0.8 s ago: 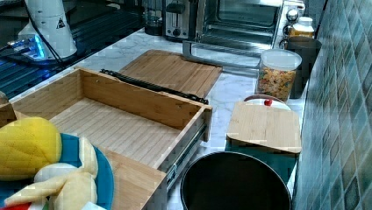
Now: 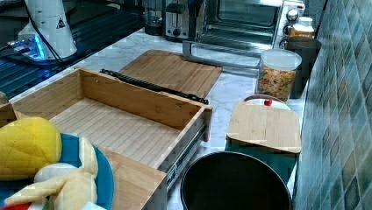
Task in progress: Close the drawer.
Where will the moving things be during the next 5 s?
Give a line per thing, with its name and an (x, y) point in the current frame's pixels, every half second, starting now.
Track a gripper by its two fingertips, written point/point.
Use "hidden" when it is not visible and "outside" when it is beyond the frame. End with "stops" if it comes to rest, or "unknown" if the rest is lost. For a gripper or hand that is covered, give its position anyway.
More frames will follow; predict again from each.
wooden drawer with black handle: (115, 120) (115, 120) (115, 120) (115, 120) (111, 123) (107, 126) (86, 142) (62, 161) (42, 178) (34, 183) (33, 184)
black robot gripper: outside outside (190, 62)/(193, 64) (178, 80)/(182, 82) (168, 89)/(171, 90) (157, 94)/(161, 95) (140, 108)/(144, 109) (121, 123)/(125, 125) (105, 136)/(110, 138) (101, 141)/(105, 142) (100, 142)/(105, 143)

